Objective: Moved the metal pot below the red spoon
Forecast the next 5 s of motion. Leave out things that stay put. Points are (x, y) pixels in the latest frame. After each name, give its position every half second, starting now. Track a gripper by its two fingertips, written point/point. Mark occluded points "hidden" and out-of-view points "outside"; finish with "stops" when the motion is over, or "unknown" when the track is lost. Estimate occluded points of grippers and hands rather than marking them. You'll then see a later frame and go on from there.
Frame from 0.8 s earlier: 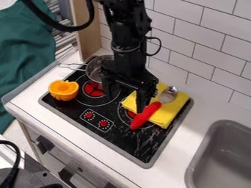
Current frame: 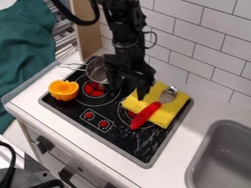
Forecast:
metal pot: (105, 72) (105, 72) (105, 72) (105, 70) (103, 72) (98, 79) (97, 90) (100, 109) (103, 128) (105, 131) (105, 134)
black robot gripper: (113, 90)/(140, 100) (111, 76)/(134, 86) (111, 81)/(132, 89) (116, 81)/(128, 85) (119, 83)/(125, 86) (118, 88)/(124, 92) (118, 100)/(125, 105) (119, 120)/(126, 126) (120, 141)/(128, 148) (119, 147)/(129, 156) (116, 144)/(132, 158)

